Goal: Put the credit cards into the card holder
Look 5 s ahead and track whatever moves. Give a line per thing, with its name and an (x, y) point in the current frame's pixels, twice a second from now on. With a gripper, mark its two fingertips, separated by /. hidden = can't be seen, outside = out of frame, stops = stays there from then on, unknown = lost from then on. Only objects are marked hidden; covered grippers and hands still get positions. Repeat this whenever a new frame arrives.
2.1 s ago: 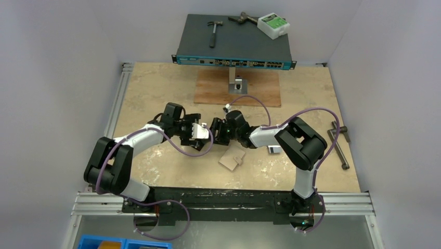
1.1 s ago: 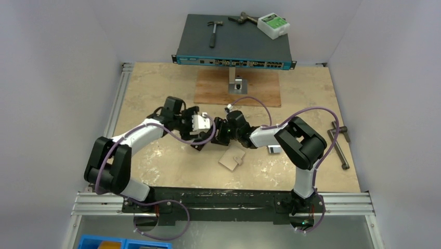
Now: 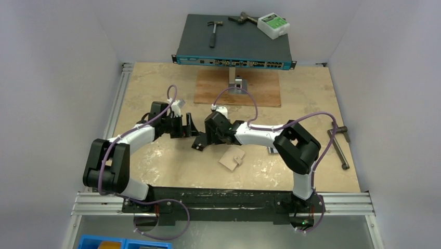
black credit card: (205, 140) (205, 140) (205, 140) (205, 140) (205, 140) (205, 140) (205, 139) (202, 135) (202, 126) stops
robot's left gripper: (187, 135)/(200, 135) (185, 133)/(197, 133) (186, 122)/(195, 130) (186, 127)/(194, 137) (188, 126)/(195, 138) (189, 126)/(194, 138) (187, 125)/(194, 136) (188, 118)/(195, 129) (190, 114)/(192, 121) (193, 113)/(191, 122) (198, 112)/(195, 120)
robot's right gripper: (209, 140)/(221, 139) (206, 139)/(219, 138) (206, 137)/(217, 138) (208, 136)/(216, 138) (208, 138)/(214, 140) (211, 142)/(213, 142) (214, 143)/(214, 143) (211, 137)/(211, 137) (211, 122)/(211, 122) stops

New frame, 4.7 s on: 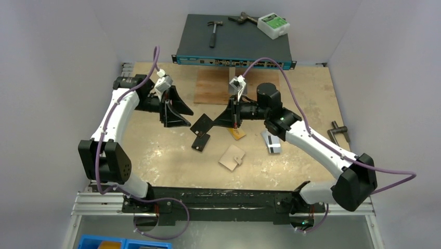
black credit card: (202, 125) (205, 125) (209, 125) (209, 122) (209, 121) (207, 121) (208, 120) (209, 119) (209, 119) (212, 121) (229, 144)
robot's left gripper: (193, 112)/(191, 122) (205, 109)/(200, 119) (202, 108)/(203, 116) (205, 120)/(205, 122) (205, 121)/(205, 122) (206, 121)/(206, 121) (207, 120)/(207, 121) (207, 119)/(207, 119) (207, 119)/(207, 119) (206, 117)/(209, 122) (216, 143)/(220, 151)
robot's right gripper: (213, 123)/(213, 122) (216, 123)/(216, 123) (221, 122)/(221, 121) (221, 119)/(221, 118) (218, 115)/(219, 114) (215, 112)/(215, 111) (216, 120)/(219, 116) (215, 116)/(215, 115) (210, 117)/(210, 116) (213, 117)/(213, 117) (233, 143)/(234, 143)

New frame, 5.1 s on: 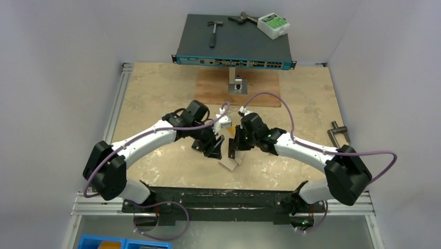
black credit card: (232, 149) hidden hidden (244, 151) (248, 158) (251, 161) stops
robot's left gripper: (218, 148)/(221, 158) (223, 155)/(223, 169) (226, 152)/(223, 170) (228, 152)/(227, 165) (223, 151)/(224, 161) (225, 150)/(226, 166) (227, 145)/(228, 162) (220, 134)/(226, 149) (235, 150)/(234, 170) (233, 144)/(233, 164) (234, 142)/(236, 162)
robot's right gripper: (232, 146)/(233, 146) (236, 146)/(237, 146) (241, 149)/(242, 149) (245, 151)/(246, 151) (250, 157)/(250, 157) (251, 159)/(252, 159) stops

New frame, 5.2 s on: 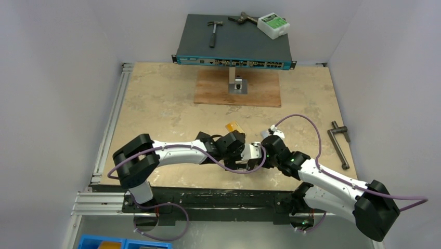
robot's left gripper: (234, 143)/(236, 163) (235, 145)/(236, 165) (236, 142)/(237, 162) (236, 138)/(239, 156) (237, 140)/(238, 158) (236, 138)/(236, 156) (237, 136)/(237, 153) (238, 139)/(239, 150) (238, 145)/(237, 157) stops

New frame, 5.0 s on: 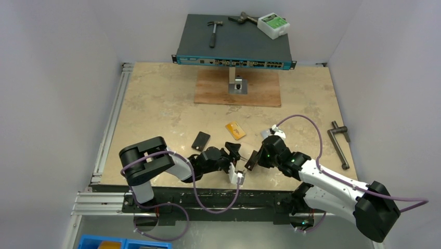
robot's left gripper: (241, 145)/(238, 157) (241, 144)/(238, 156) (238, 142)/(236, 154) (241, 140)/(239, 152) (241, 142)/(238, 153) (242, 141)/(240, 152) (243, 141)/(240, 151) (245, 142)/(242, 151) (244, 148)/(244, 149) (239, 137)/(239, 138) (229, 145)/(230, 146)

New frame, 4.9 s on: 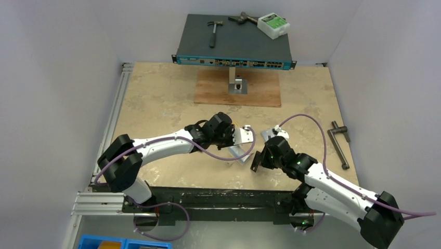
black credit card: (256, 161) (258, 155) (255, 149) (244, 153) (235, 151) (234, 152) (238, 155) (242, 160) (245, 166) stops
beige card holder: (239, 153) (240, 157) (234, 149) (232, 151) (231, 149) (231, 149) (230, 149) (230, 150) stops
robot's left gripper: (232, 140)/(232, 140) (225, 150)/(225, 150) (221, 149)/(222, 149) (215, 154)/(216, 154) (215, 151)/(219, 151) (220, 141)/(224, 141) (220, 145)/(221, 145) stops
robot's right gripper: (257, 160)/(257, 160) (258, 154)/(259, 154) (256, 147)/(257, 147) (244, 151)/(245, 151) (234, 149)/(235, 149) (233, 150)/(234, 150) (238, 153)/(239, 153) (247, 160)/(248, 160) (247, 165)/(248, 165) stops

